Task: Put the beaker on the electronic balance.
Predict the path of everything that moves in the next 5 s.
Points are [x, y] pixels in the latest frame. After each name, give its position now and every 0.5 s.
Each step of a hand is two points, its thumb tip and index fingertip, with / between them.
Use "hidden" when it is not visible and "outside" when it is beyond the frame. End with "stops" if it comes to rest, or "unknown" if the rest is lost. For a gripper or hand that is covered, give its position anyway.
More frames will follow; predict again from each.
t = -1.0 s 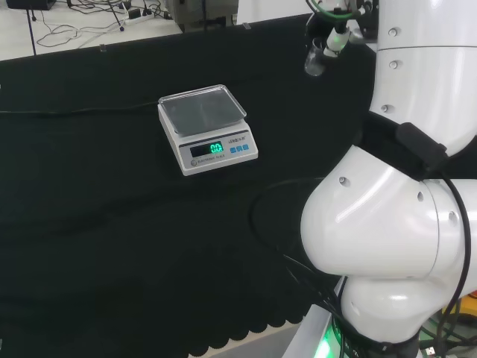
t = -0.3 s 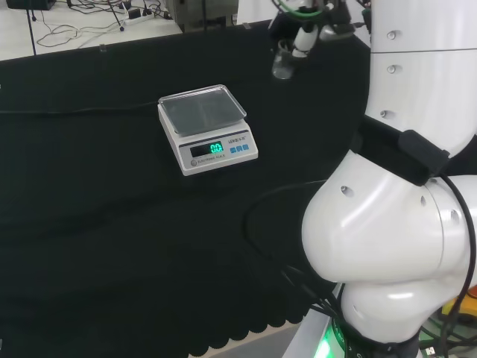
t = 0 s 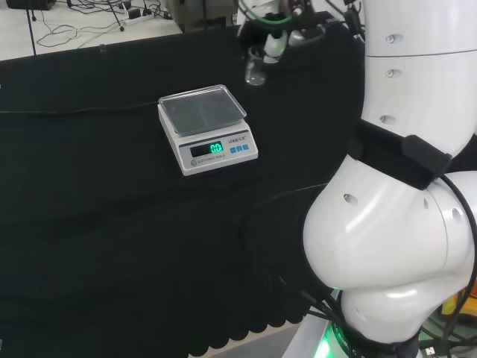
small glass beaker: [256, 66] [218, 74] [211, 81] [210, 89] [209, 92] [207, 100] [206, 101] [206, 101] [209, 100] stops
five-fingered robot hand: [268, 68]/[246, 56] [230, 78]/[205, 64] [222, 84]/[198, 72] [220, 92]/[197, 79] [218, 96]/[195, 82] [216, 103]/[192, 91] [212, 105]/[190, 91] [207, 105]/[190, 88] [206, 105]/[188, 83] [204, 102]/[186, 75] [199, 83]/[181, 49]

